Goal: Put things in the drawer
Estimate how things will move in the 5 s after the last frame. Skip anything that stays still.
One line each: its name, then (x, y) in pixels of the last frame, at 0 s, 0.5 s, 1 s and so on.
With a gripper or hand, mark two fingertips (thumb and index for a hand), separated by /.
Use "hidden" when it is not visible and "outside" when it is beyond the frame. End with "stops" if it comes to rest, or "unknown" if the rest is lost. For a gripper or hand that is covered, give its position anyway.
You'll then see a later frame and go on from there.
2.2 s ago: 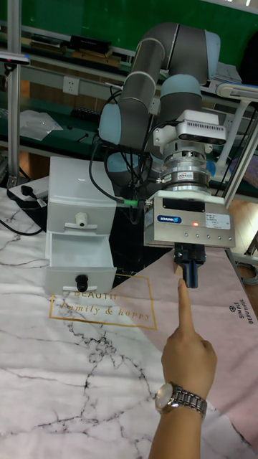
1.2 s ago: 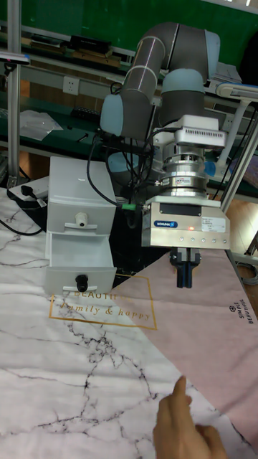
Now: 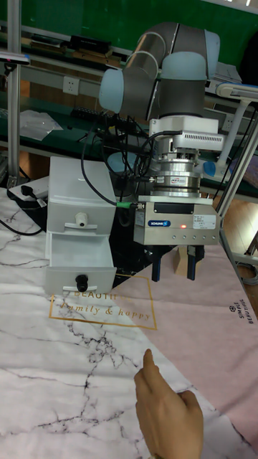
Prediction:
robot gripper: (156, 280)/(191, 279) (157, 280)/(183, 279) (158, 280)/(175, 280) (159, 279)/(168, 280) (160, 275)/(167, 275) (162, 271)/(169, 272) (169, 265)/(176, 266) (176, 260)/(182, 261) (175, 254)/(186, 255) (172, 247)/(189, 249) (172, 243)/(193, 245)
human hand: (179, 395)/(148, 350) (180, 400)/(154, 355) (182, 404)/(159, 361) (184, 409)/(164, 366) (186, 412)/(171, 372) (188, 414)/(175, 375) outside outside outside outside outside

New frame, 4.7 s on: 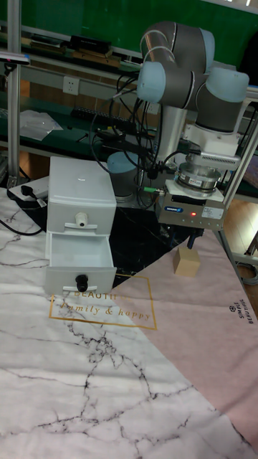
robot gripper: (171, 246)/(189, 248) (173, 241)/(195, 243) (172, 237)/(194, 239) (170, 233)/(194, 235) (169, 230)/(194, 232) (169, 231)/(196, 233) (172, 242)/(201, 245) (174, 252)/(206, 257) (177, 261)/(210, 267) (181, 261)/(209, 266) (184, 261)/(209, 265)

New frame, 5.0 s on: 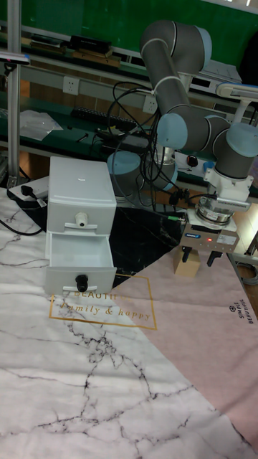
robot gripper: (184, 261)/(209, 265) (181, 264)/(206, 268) (179, 266)/(204, 269) (177, 264)/(204, 268) (175, 261)/(204, 267) (173, 260)/(204, 266) (173, 260)/(203, 267) (173, 260)/(202, 268) (173, 261)/(203, 268) stops

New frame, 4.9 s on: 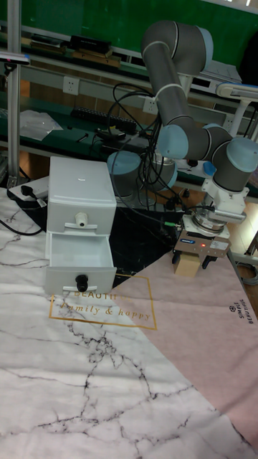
robot gripper: (173, 263)/(204, 268) (173, 261)/(203, 266) (172, 259)/(202, 265) (171, 257)/(201, 263) (171, 257)/(201, 264) (170, 258)/(201, 266) (170, 250)/(200, 259) (169, 242)/(199, 250) (167, 236)/(196, 244) (163, 236)/(191, 245) (160, 237)/(188, 246)

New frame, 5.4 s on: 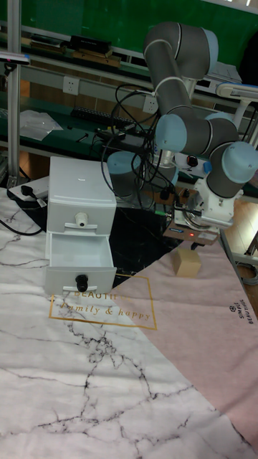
wooden block: (187, 263) (184, 276) (184, 282) (187, 282) (187, 282) (187, 282) (188, 283) (188, 283) (191, 280) (193, 278) (196, 276)
robot gripper: (162, 241)/(192, 249) (164, 263)/(195, 268) (162, 273)/(193, 278) (161, 276)/(192, 281) (172, 278)/(202, 278) (176, 280)/(207, 278) (176, 282)/(206, 279) (176, 284)/(206, 281) (178, 280)/(207, 277) (180, 276)/(208, 274) (181, 273)/(209, 271)

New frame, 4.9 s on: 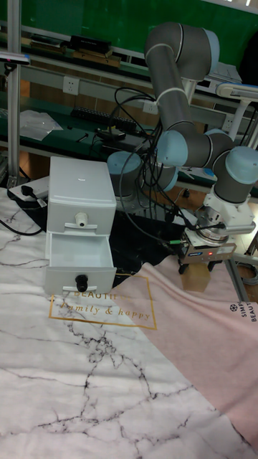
robot gripper: (181, 273)/(209, 271) (180, 277)/(209, 274) (180, 277)/(211, 277) (179, 277)/(211, 280) (178, 279)/(210, 283) (176, 281)/(209, 286) (179, 279)/(210, 284) (182, 276)/(213, 280) (183, 276)/(213, 280) stops
human hand: outside outside outside outside outside (159, 374)/(152, 353) (174, 342)/(163, 318) (192, 302)/(176, 275) (195, 295)/(179, 268) (195, 296)/(180, 270) (194, 296)/(180, 272)

